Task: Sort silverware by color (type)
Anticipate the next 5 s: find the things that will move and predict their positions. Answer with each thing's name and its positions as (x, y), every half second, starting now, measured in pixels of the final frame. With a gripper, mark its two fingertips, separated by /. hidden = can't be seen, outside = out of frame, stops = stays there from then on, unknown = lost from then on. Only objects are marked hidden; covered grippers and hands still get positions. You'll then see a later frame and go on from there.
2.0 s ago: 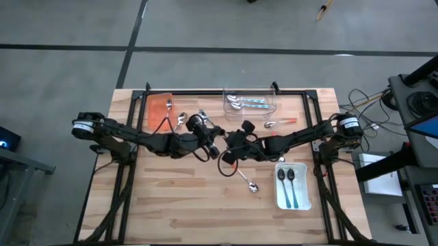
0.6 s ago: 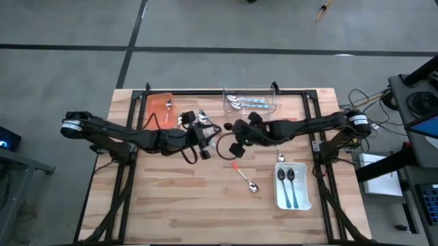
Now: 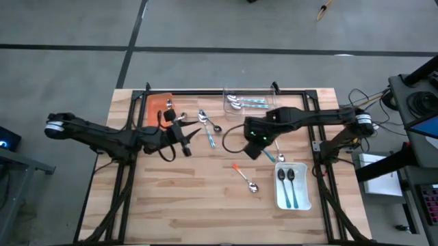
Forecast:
teal-handled dark spoon: (264, 150) (280, 172) (294, 182) (294, 186) (293, 190) (291, 191) (287, 190) (286, 187) stops
robot's right gripper: (256, 146)/(256, 146) (275, 166)/(275, 166) (288, 175)/(288, 175) (293, 177)/(293, 177) (292, 188)/(292, 188) (293, 186)/(293, 186) (289, 180)/(289, 180) stops

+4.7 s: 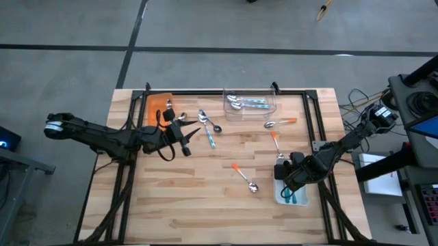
robot's left gripper: (198, 121)/(200, 127) (198, 122)/(200, 127) (198, 122)/(200, 127) (198, 122)/(200, 127) (198, 122)/(200, 127) (198, 122)/(200, 127) (198, 122)/(200, 127) (201, 127)/(203, 133) (207, 140)/(208, 146) (225, 154)/(225, 159) (234, 161)/(234, 166)
robot's right gripper: (286, 177)/(286, 177) (285, 181)/(285, 181) (284, 182)/(284, 182) (284, 182)/(284, 182) (283, 182)/(284, 182) (283, 183)/(285, 183) (281, 183)/(283, 183) (267, 172)/(269, 171) (262, 160)/(263, 158) (252, 151)/(252, 149) (242, 157)/(242, 155)

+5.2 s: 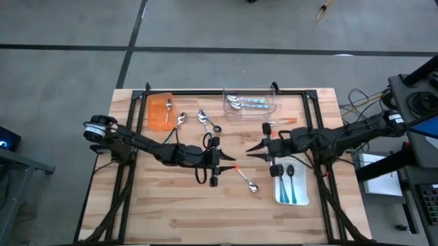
robot's left gripper: (236, 161)/(236, 166) (248, 162)/(248, 168) (252, 165)/(252, 171) (242, 166)/(242, 171) (249, 168)/(249, 173) (250, 171)/(249, 175) (248, 173)/(247, 180) (245, 175)/(243, 181) (246, 178)/(245, 182) (246, 180)/(246, 180) (245, 174)/(245, 174)
robot's right gripper: (246, 154)/(246, 152) (259, 148)/(259, 146) (268, 146)/(268, 144) stops

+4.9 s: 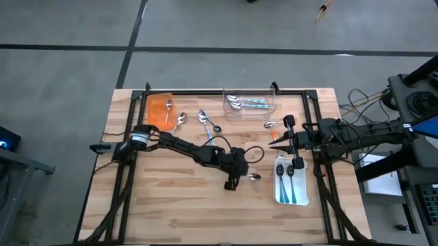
orange-handled spoon: (244, 174) (237, 165) (218, 142) hidden hidden (166, 113) stops
robot's left gripper: (245, 175)/(245, 175) (238, 165)/(238, 165) (219, 142)/(219, 142) (188, 114)/(188, 114) (168, 105)/(168, 105) (165, 109)/(165, 109) (162, 109)/(162, 109) (162, 110)/(162, 110) (164, 112)/(164, 112) stops
robot's right gripper: (269, 147)/(268, 145) (269, 147)/(268, 145) (267, 144)/(267, 142) (266, 139)/(266, 137) stops

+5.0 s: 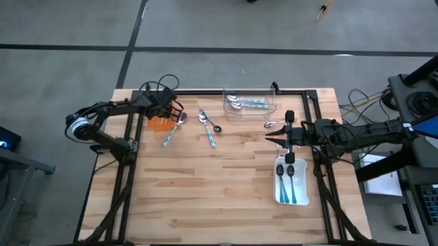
robot's left gripper: (166, 111)/(167, 112) (178, 110)/(179, 111) (182, 111)/(182, 111) (194, 121)/(195, 122) (193, 118)/(193, 119) (188, 117)/(189, 118) (179, 113)/(179, 114) stops
robot's right gripper: (265, 138)/(265, 136) (264, 132)/(265, 131) (256, 134)/(257, 132) (240, 138)/(241, 136) (238, 135)/(239, 134) (223, 132)/(224, 131) (212, 131)/(213, 130) (206, 134)/(210, 129) (206, 136)/(211, 130) (207, 138)/(211, 133) (209, 138)/(209, 137)

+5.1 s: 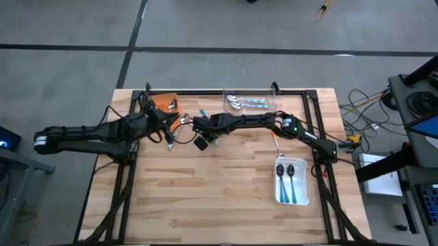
spoon with blue patterned handle: (207, 131) (211, 125) (214, 120) (218, 115) (231, 102) (240, 97) (244, 99) stops
robot's right gripper: (209, 138)/(209, 137) (209, 138)/(209, 137) (216, 133)/(216, 132) (228, 116)/(228, 115) (242, 101)/(242, 101) (247, 96)/(247, 95) (253, 100)/(253, 100) (253, 102)/(253, 101) stops

